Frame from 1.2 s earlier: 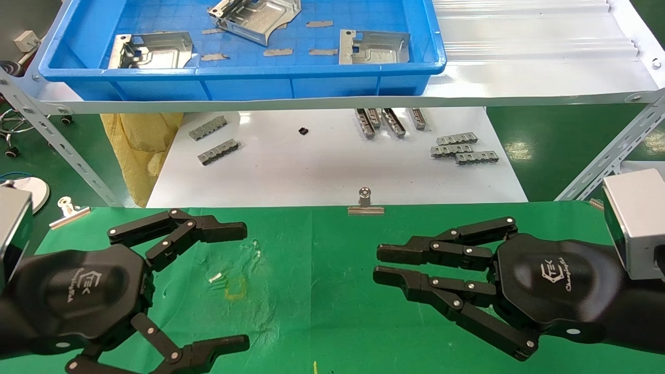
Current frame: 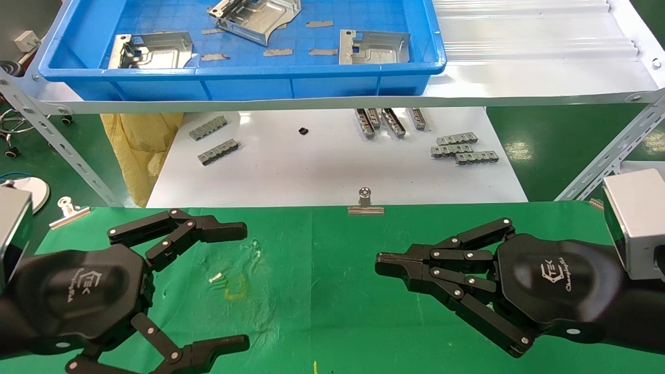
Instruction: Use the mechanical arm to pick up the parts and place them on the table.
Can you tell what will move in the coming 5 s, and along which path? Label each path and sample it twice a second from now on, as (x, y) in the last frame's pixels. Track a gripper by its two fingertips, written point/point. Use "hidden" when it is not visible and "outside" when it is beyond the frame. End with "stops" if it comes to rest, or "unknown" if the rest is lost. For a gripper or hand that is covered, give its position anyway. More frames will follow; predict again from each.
silver stamped metal bracket: (257, 18) (257, 18) (257, 18) (257, 18) (258, 18) (260, 18) (263, 11) (271, 2) (274, 42) (258, 163) (241, 258)
robot's left gripper: (243, 326)/(242, 236) (261, 192)/(245, 123) outside outside outside outside outside outside outside (252, 131)/(251, 122) (245, 239)/(246, 232)
robot's right gripper: (376, 266)/(377, 260) (376, 266)/(377, 260) (376, 266)/(377, 260) (376, 266)/(377, 260) (377, 278)/(379, 250) (382, 300)/(387, 233) (391, 319)/(397, 221) (394, 324)/(400, 218) stops

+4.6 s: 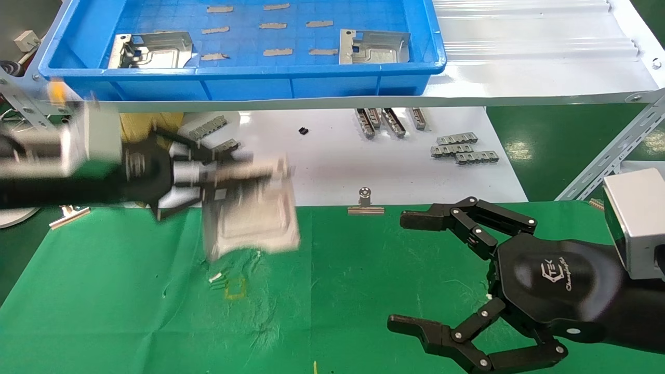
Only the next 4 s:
silver stamped metal bracket: (250, 208) (238, 271) (235, 278) stops
robot's left gripper: (251, 164)/(250, 156) (243, 247)/(244, 240) (239, 249)/(240, 240) (237, 258)/(234, 236) (236, 263)/(229, 224) (238, 255)/(227, 206) (240, 252)/(228, 198) (241, 274)/(233, 207) (243, 332)/(242, 240)

